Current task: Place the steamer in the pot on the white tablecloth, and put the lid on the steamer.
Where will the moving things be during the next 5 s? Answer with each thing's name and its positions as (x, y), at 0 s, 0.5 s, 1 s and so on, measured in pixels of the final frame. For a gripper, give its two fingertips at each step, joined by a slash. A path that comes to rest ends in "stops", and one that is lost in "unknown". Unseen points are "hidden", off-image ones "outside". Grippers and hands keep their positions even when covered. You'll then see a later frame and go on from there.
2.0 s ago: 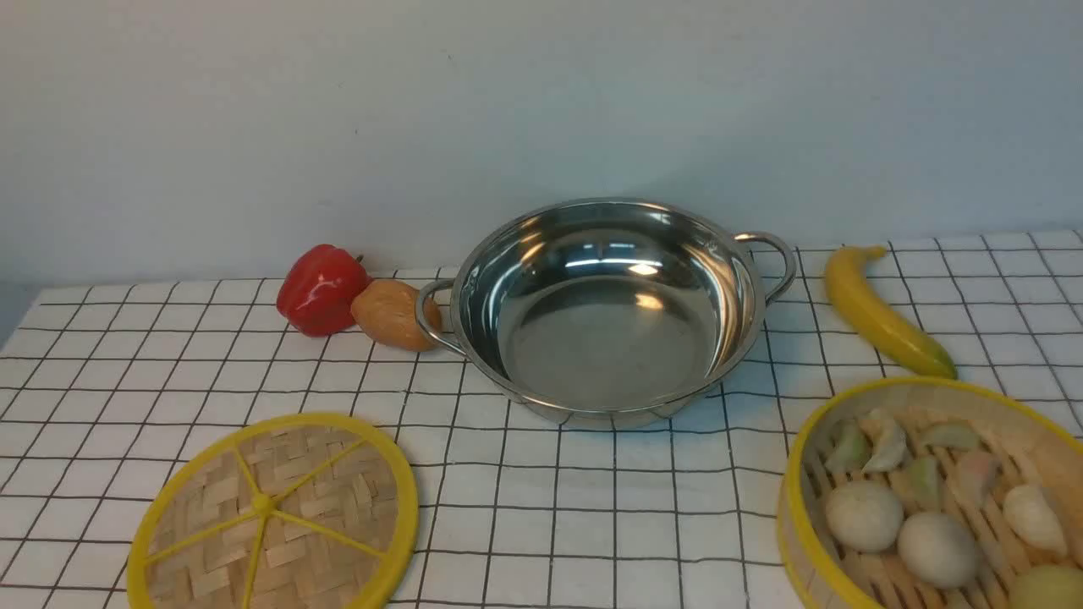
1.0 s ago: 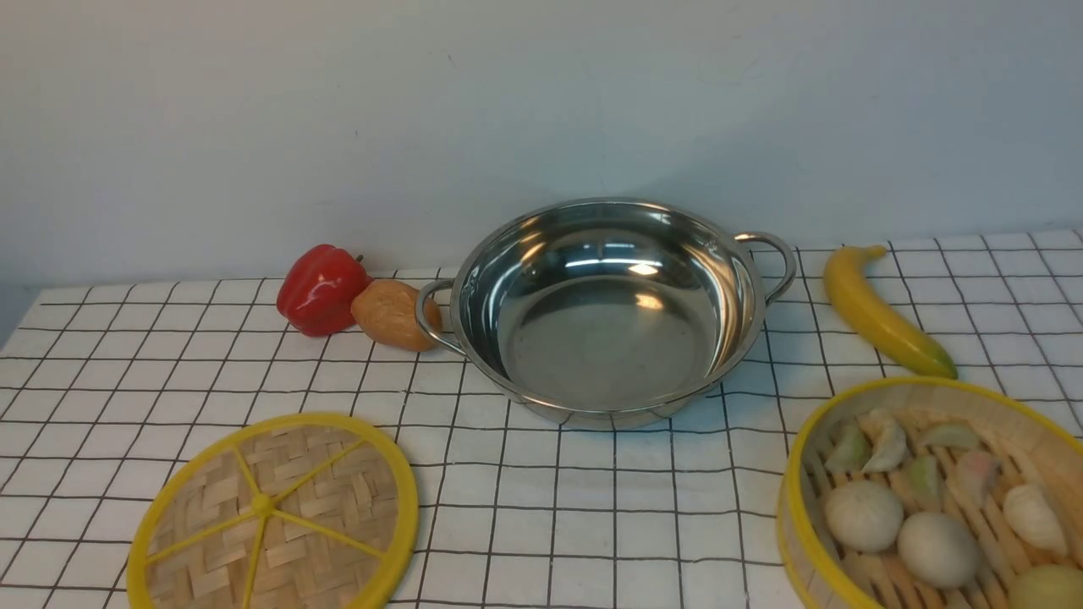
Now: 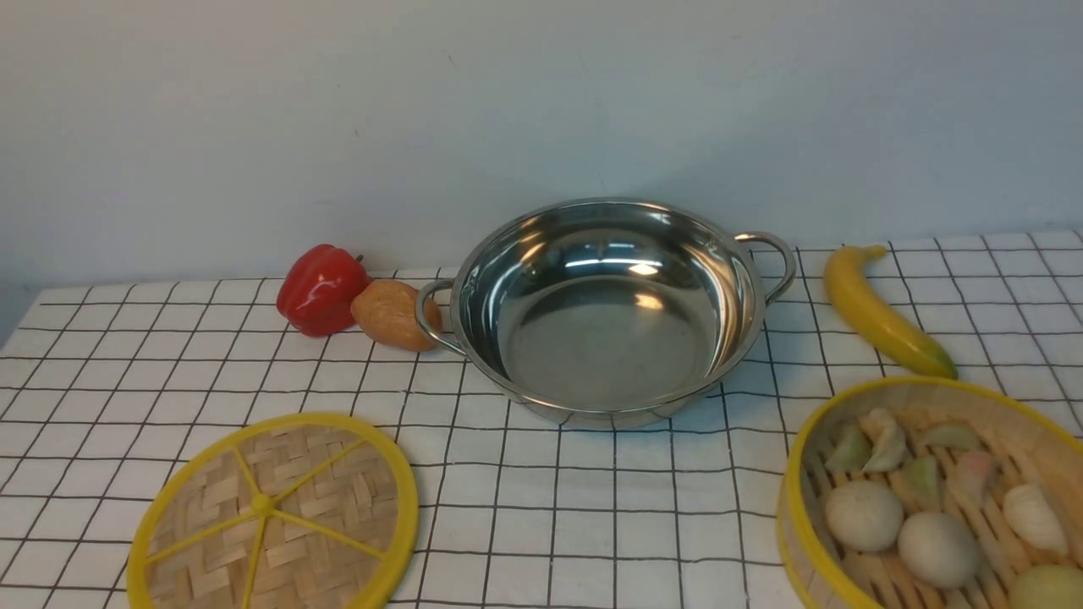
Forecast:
robot's right gripper: outside (1076, 470)/outside (982, 477)/(1007, 459) (917, 539)/(944, 512) (839, 544)/(876, 534) (802, 537)/(835, 526) (791, 548)/(823, 536) (790, 562)/(821, 550) (790, 562)/(821, 550) (815, 567)/(825, 562) (848, 560)/(859, 555)

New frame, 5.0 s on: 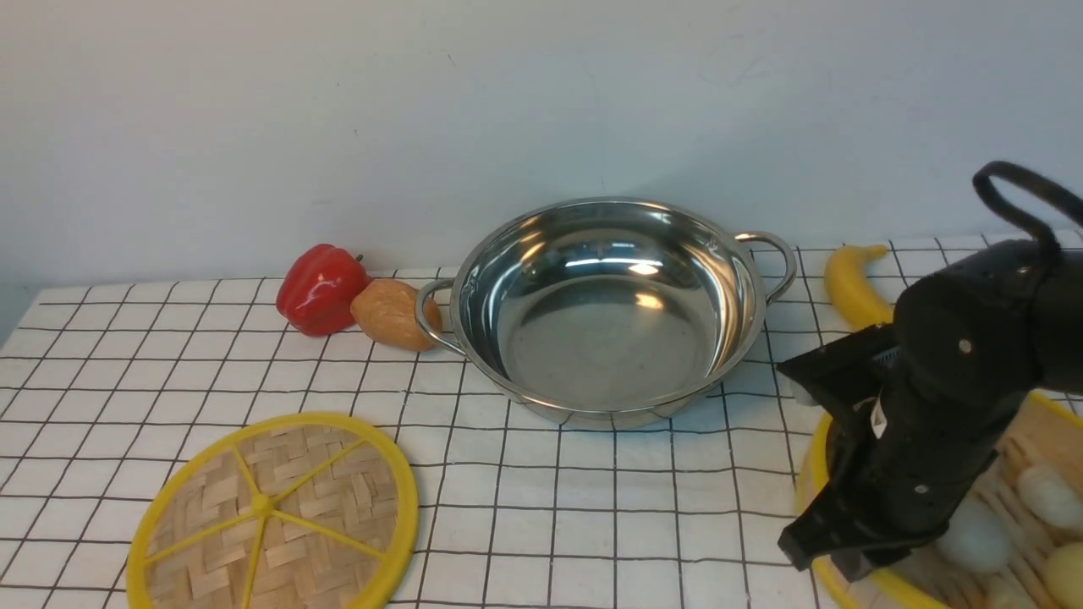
bamboo steamer with buns: (966, 506) (934, 420) (871, 296) (755, 202) (666, 225) (627, 250) (614, 278) (614, 304) (613, 308) stops
robot's right gripper: (848, 560)/(859, 555) (854, 463)/(866, 456) (796, 329)/(806, 320) (703, 267)/(710, 256) (625, 311)/(628, 300) (606, 334)/(609, 322) (599, 346)/(601, 334) (601, 377)/(602, 366) (602, 388)/(603, 376) (604, 386)/(605, 375) (600, 387)/(602, 361)

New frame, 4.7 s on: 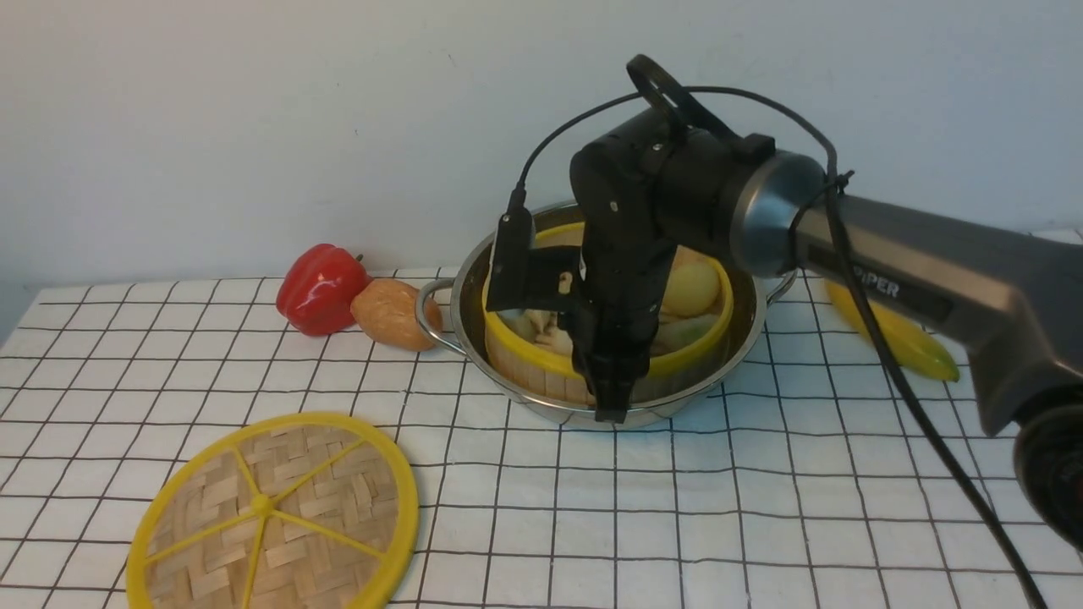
robot's right gripper: (602, 385)/(603, 368) (599, 388)/(602, 355) (588, 381)/(597, 324) (547, 277)/(565, 217) (619, 18)/(619, 17) outside outside outside outside outside outside

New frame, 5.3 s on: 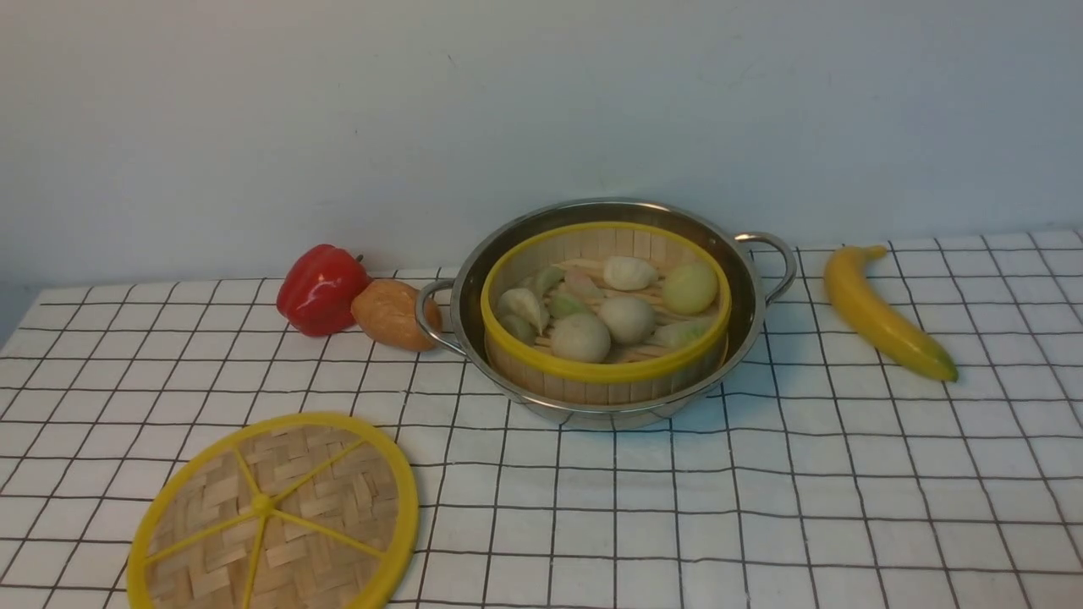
robot's left gripper: outside outside outside outside outside/(8, 520) outside outside outside outside (33, 556)/(90, 561) (161, 512)/(213, 522)

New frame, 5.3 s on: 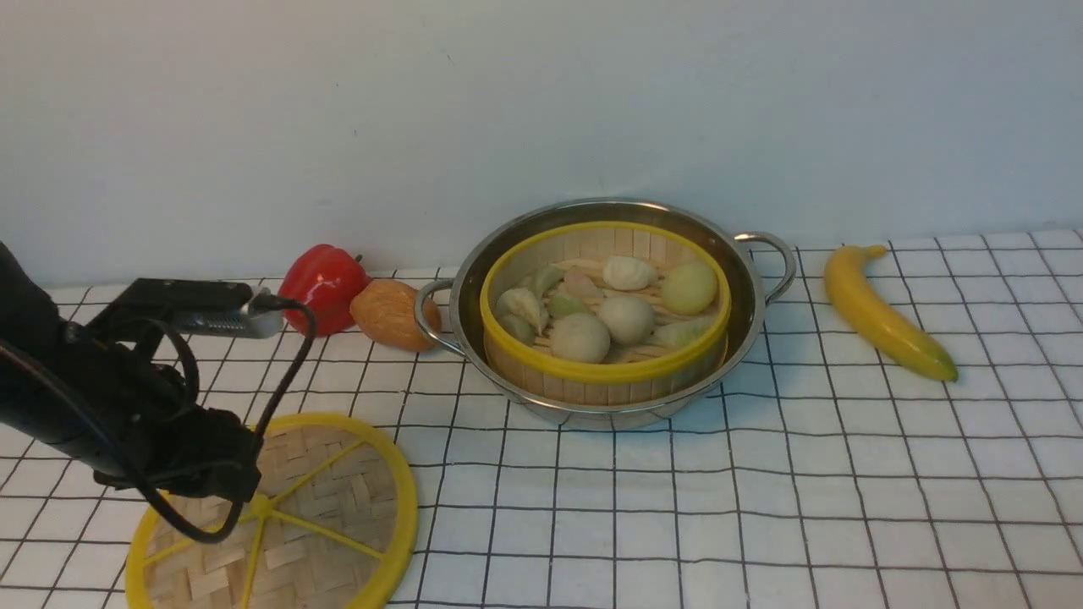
yellow-rimmed woven lid: (272, 523) (272, 523) (271, 523) (298, 378) (448, 252) (553, 242) (580, 255) (589, 260) (597, 264) (599, 284) (607, 284)
robot's left gripper: (206, 476)/(249, 483) (257, 503)/(288, 511) (249, 502)/(273, 510) (238, 379)/(251, 383) (447, 186)/(453, 199) (559, 201)/(561, 215) (565, 216)/(567, 230) (578, 219)/(579, 232) (588, 223)/(588, 236) (592, 243)/(592, 256) (609, 239)/(607, 252)

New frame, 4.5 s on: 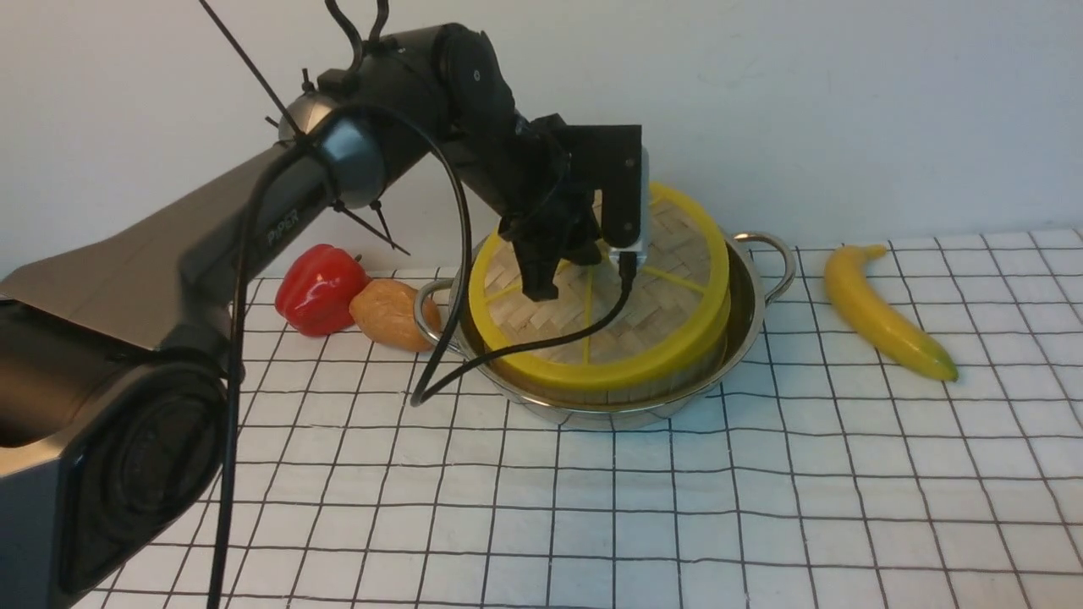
bamboo steamer with buns: (606, 315) (606, 315) (609, 316) (612, 316) (611, 316) (593, 318) (579, 319) stops
yellow-rimmed woven lid: (599, 284) (607, 284) (612, 294) (614, 296) (613, 296) (595, 297) (581, 299) stops
stainless steel pot: (606, 313) (606, 313) (607, 313) (612, 313) (611, 313) (593, 314) (579, 315) stops
robot's left gripper: (592, 243)/(592, 256) (609, 239)/(607, 252) (616, 218)/(612, 253) (612, 221)/(615, 256) (584, 235)/(589, 269) (541, 247)/(549, 278) (523, 246)/(533, 276) (539, 216)/(551, 246) (581, 189)/(590, 221) (586, 227)/(595, 257) (577, 245)/(580, 255)

